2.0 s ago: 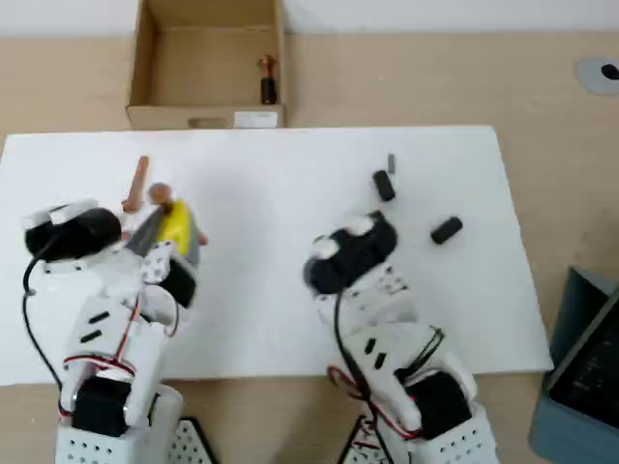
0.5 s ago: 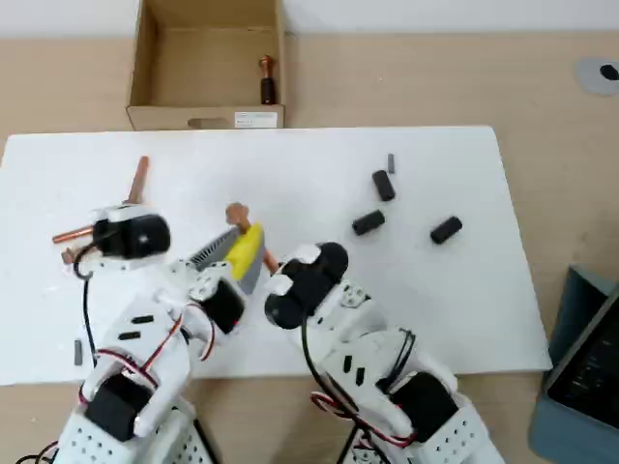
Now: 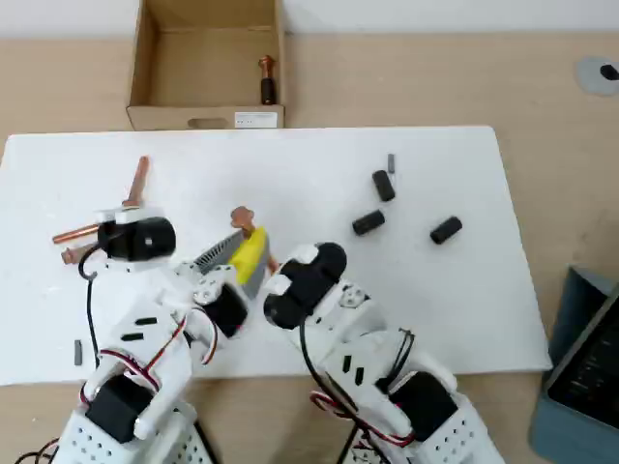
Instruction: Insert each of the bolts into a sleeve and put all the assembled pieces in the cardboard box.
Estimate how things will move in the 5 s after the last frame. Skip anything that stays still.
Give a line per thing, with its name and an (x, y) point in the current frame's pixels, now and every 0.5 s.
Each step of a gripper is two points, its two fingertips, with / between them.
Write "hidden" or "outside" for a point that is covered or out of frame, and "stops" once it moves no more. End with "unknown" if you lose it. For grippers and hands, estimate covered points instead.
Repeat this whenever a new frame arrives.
copper bolt: (258, 244) (273, 251) (262, 240) (263, 236) (257, 228) (263, 236) (269, 254) (274, 267) (279, 273) (285, 277) (288, 277)
left gripper: (246, 230)/(262, 227) (262, 236)/(278, 235) (249, 223)/(265, 221) (250, 218)/(267, 216) (244, 211)/(260, 209) (250, 220)/(267, 218) (257, 239)/(275, 237) (261, 252)/(279, 250) (255, 248)/(272, 247) (239, 231)/(252, 232) (208, 222)/(215, 224)
right gripper: (277, 281)/(293, 269) (277, 282)/(293, 269) (277, 282)/(293, 270) (277, 282)/(293, 270) (276, 282)/(293, 270) (275, 283)/(291, 271) (278, 283)/(294, 270) (278, 283)/(294, 271) (277, 285)/(294, 272) (280, 286)/(296, 273) (279, 256)/(296, 244)

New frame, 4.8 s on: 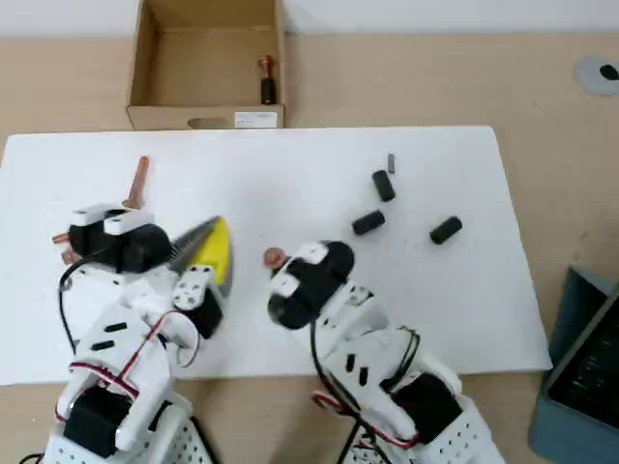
copper bolt: (288, 277) hidden hidden hidden hidden hidden hidden (242, 96) stops
black sleeve: (289, 279) hidden hidden hidden hidden hidden hidden (245, 99) stops
left gripper: (218, 216)/(224, 218) (193, 230)/(201, 233) (169, 245)/(178, 247) (155, 254)/(164, 256) stops
right gripper: (281, 284)/(298, 272) (276, 215)/(293, 204) (271, 145)/(288, 136) (257, 98)/(274, 89) (239, 93)/(255, 82) (237, 102)/(255, 91) (239, 102)/(263, 86) (260, 106)/(283, 90) (312, 119)/(337, 107) (354, 137)/(381, 129) (356, 179)/(383, 172)

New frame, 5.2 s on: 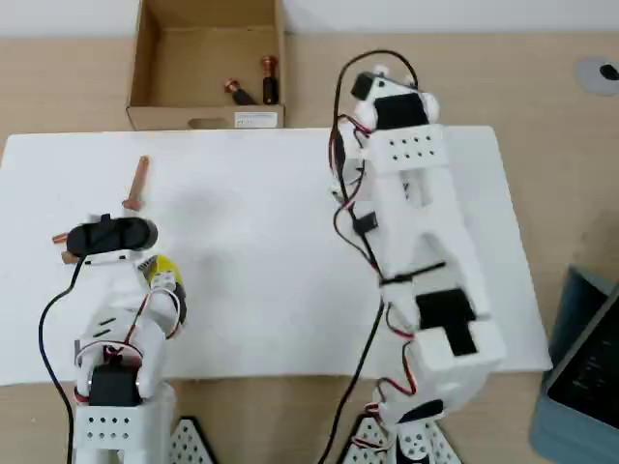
left gripper: (155, 254)/(164, 256) (155, 254)/(164, 256) (155, 254)/(164, 256) (155, 254)/(164, 256) (155, 254)/(164, 256) (155, 254)/(164, 256) (151, 255)/(160, 257) (146, 256)/(155, 258) (136, 253)/(145, 254) (98, 234)/(109, 232) (60, 215)/(73, 209)
right gripper: (357, 195)/(384, 189) (357, 221)/(381, 209) (360, 229)/(379, 214) (362, 219)/(377, 206) (365, 192)/(382, 183) (368, 164)/(387, 160) (380, 203)/(400, 200) (392, 242)/(413, 240) (403, 273)/(425, 272) (409, 273)/(430, 273) (415, 274)/(436, 274)

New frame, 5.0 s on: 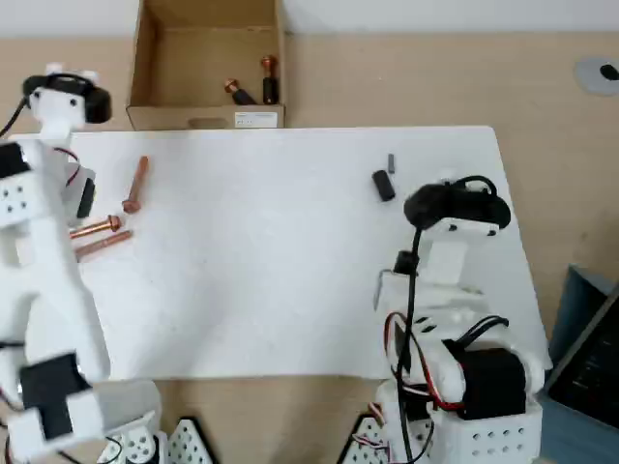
copper bolt: (88, 229) (88, 229) (88, 229) (88, 229) (88, 229) (92, 223) (106, 208) (127, 215) (154, 242) (168, 231) (175, 239)
copper bolt: (136, 185) (136, 185) (136, 185) (136, 185) (136, 185) (143, 184) (175, 178) (208, 157) (218, 145) stops
left gripper: (60, 215)/(73, 209) (68, 233)/(80, 218) (76, 245)/(87, 226) (84, 246)/(94, 232) (91, 242)/(100, 228) (101, 229)/(107, 217) (117, 207)/(125, 196) (138, 194)/(152, 189) (155, 220)/(173, 218) (156, 219)/(175, 216) (156, 227)/(176, 219)
right gripper: (415, 274)/(436, 274) (413, 272)/(434, 272) (412, 272)/(433, 272) (412, 272)/(433, 272) (412, 272)/(433, 272) (412, 271)/(433, 271) (413, 265)/(434, 264) (414, 247)/(435, 244) (407, 249)/(428, 244) (375, 256)/(396, 248) (332, 266)/(351, 255)

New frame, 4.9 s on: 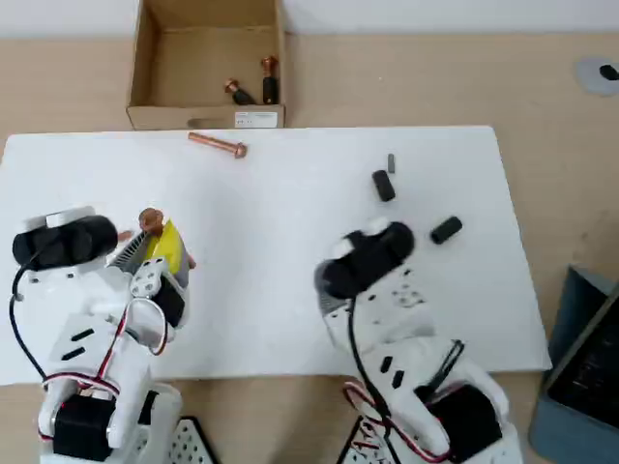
black sleeve: hidden hidden (284, 271) (281, 272) (276, 274) (272, 276) (272, 276) (272, 276) hidden hidden hidden
copper bolt: (169, 241) (196, 234) (222, 227) (233, 230) (240, 237) (247, 244) (248, 249) (254, 257) (261, 266) (268, 275) (276, 281)
left gripper: (151, 228)/(170, 220) (176, 222)/(197, 214) (202, 216)/(223, 208) (212, 218)/(234, 211) (219, 222)/(242, 217) (225, 226)/(250, 222) (227, 232)/(251, 230) (235, 240)/(258, 238) (241, 241)/(270, 243) (244, 239)/(283, 248) (237, 234)/(279, 246)
right gripper: (338, 265)/(357, 254) (310, 271)/(328, 259) (282, 277)/(300, 264) (273, 280)/(290, 266) (269, 282)/(285, 267) (265, 284)/(280, 269) (266, 284)/(281, 269) (265, 284)/(281, 269) (265, 286)/(280, 270) stops

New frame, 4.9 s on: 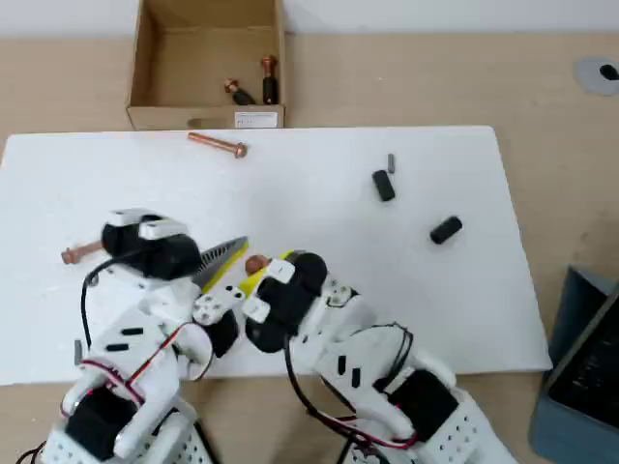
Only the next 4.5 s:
copper bolt: (273, 283) (289, 271) (299, 263) hidden hidden hidden (238, 94) (231, 98) (222, 102) (221, 103)
left gripper: (247, 238)/(293, 251) (201, 218)/(222, 224) (166, 220)/(172, 222) (157, 247)/(165, 249) (160, 254)/(168, 256) stops
right gripper: (265, 291)/(280, 276) (281, 279)/(297, 265) (293, 250)/(310, 236) (287, 181)/(305, 169) (261, 110)/(279, 99) (242, 98)/(259, 88) (234, 101)/(251, 90) (245, 103)/(263, 90) (259, 105)/(281, 90) (278, 108)/(300, 93)

